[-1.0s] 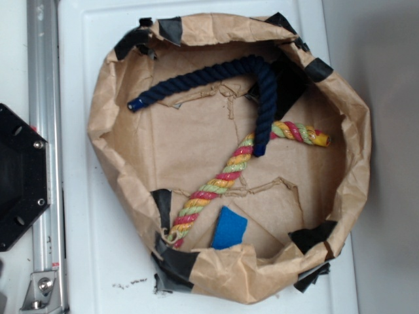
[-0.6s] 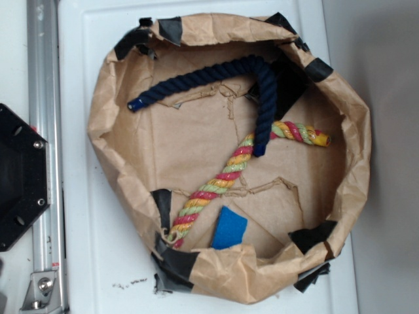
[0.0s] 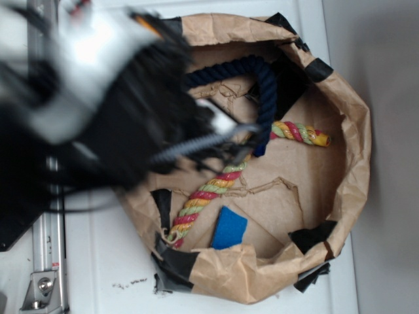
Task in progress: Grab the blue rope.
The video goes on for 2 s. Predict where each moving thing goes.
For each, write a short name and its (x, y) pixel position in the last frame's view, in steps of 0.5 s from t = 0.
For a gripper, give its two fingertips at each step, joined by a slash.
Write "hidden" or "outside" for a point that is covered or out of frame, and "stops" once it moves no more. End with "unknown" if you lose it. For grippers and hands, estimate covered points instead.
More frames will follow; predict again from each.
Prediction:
dark blue rope: (219, 88) (219, 88) (220, 85) (223, 78) (226, 71)
black robot gripper: (147, 134)/(190, 98) (225, 125)/(264, 99) (240, 114)/(272, 99) (233, 106)/(256, 94) (226, 98)/(241, 88)

